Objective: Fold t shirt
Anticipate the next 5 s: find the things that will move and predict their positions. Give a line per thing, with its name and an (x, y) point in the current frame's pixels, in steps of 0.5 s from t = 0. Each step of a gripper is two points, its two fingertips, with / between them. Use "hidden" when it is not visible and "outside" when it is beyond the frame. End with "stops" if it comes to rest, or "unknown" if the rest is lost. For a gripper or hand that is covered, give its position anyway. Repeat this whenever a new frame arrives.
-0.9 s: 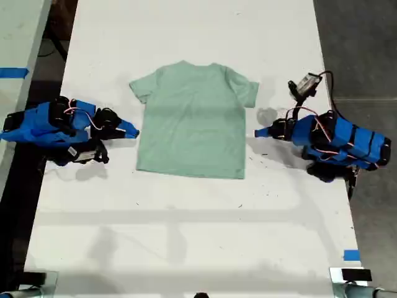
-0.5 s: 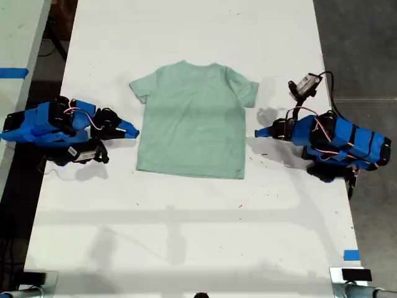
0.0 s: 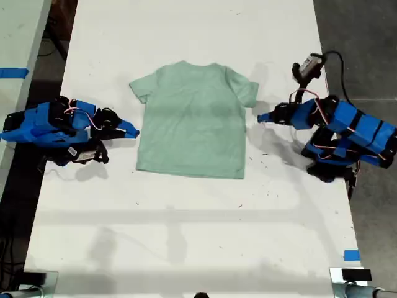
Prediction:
robot's right gripper: (263, 118)/(267, 119) (264, 84)/(274, 87) (261, 84)/(262, 85) (224, 69)/(225, 70) (212, 85)/(220, 85) (243, 78)/(244, 79) (260, 120)/(261, 120) (260, 142)/(261, 142) (264, 144)/(265, 144) stops

